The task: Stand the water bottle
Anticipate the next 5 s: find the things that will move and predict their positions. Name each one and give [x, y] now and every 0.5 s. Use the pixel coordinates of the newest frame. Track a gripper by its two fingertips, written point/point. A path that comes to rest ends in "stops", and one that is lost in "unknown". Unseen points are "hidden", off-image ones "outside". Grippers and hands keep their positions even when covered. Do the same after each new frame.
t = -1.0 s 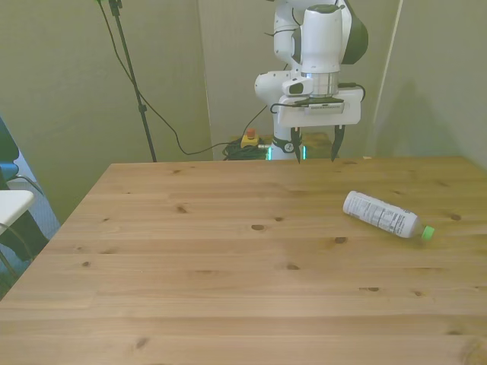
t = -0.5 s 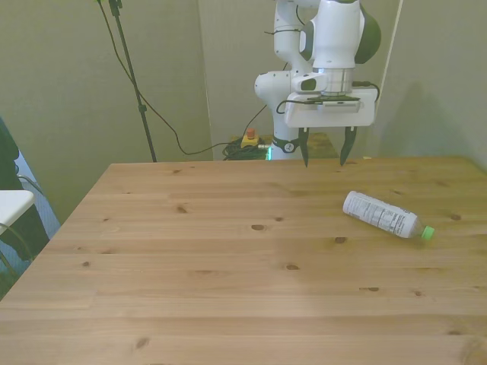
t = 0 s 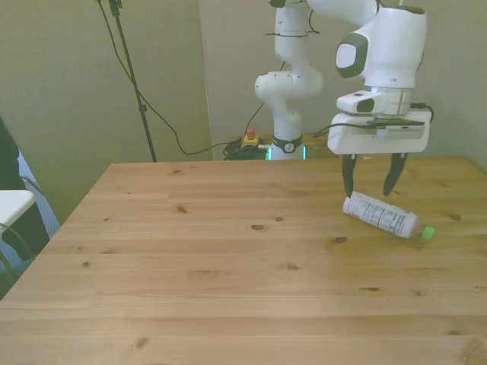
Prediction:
water bottle with white label and green cap: [385, 216] [385, 216] [385, 216] [385, 216] [385, 216] [385, 216] [381, 216] [377, 216] [374, 214] [389, 221] [382, 227]
gripper: [351, 192]/[385, 190] [397, 216]/[430, 212] [412, 226]/[443, 221] [416, 231]/[444, 225] [408, 234]/[435, 227] [406, 236]/[433, 229] [404, 237]/[426, 231] [403, 237]/[415, 234] [396, 234]/[405, 233] [410, 218]/[422, 220] [401, 200]/[413, 203]

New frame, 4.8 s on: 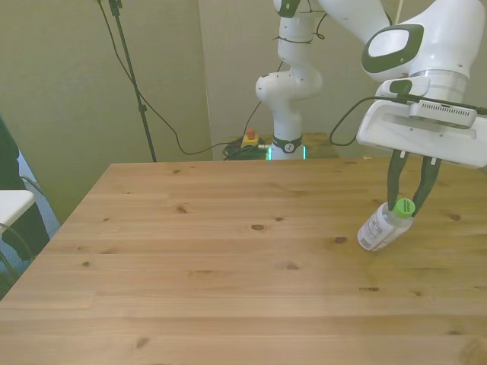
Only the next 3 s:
water bottle with white label and green cap: [386, 226] [377, 227] [365, 228] [356, 228] stops
gripper: [398, 206]/[411, 209] [397, 191]/[411, 194] [367, 191]/[379, 195] [365, 188]/[377, 191] [359, 184]/[382, 189] [385, 169]/[427, 167] [341, 114]/[380, 111]

